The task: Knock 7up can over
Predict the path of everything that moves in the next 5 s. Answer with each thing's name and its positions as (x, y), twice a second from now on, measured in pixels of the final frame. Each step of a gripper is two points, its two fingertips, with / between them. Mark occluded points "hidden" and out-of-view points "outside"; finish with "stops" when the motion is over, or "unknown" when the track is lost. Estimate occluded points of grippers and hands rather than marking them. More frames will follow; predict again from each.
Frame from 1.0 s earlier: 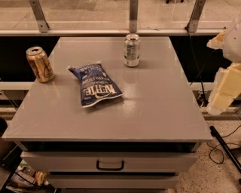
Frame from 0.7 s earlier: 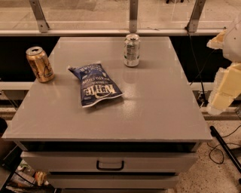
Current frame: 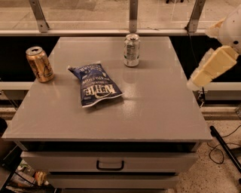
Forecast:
robot gripper: (192, 86)/(207, 32) (170, 73)/(199, 29) (151, 64)/(185, 28) (138, 55)/(171, 25) (133, 52)/(166, 23) (129, 48)/(164, 23) (125, 46)/(161, 24) (121, 48)/(157, 28) (118, 53)/(153, 34) (117, 55)/(148, 38) (117, 54)/(139, 42)

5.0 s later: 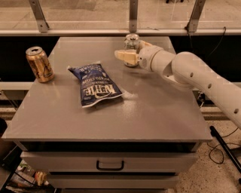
silver 7up can: (132, 51) (130, 51) (128, 52) (128, 51) (132, 50) (137, 48) (141, 48) (145, 48) (142, 50) (137, 54) (130, 57)
robot gripper: (117, 54)/(139, 42) (118, 53)/(136, 43) (120, 51)/(134, 44) (120, 51)/(134, 44) (123, 49)/(137, 42) (128, 49)/(141, 41) (131, 50)/(144, 41) (135, 50)/(146, 42) (132, 54)/(143, 44) (128, 59)/(137, 49) (121, 63)/(130, 52)

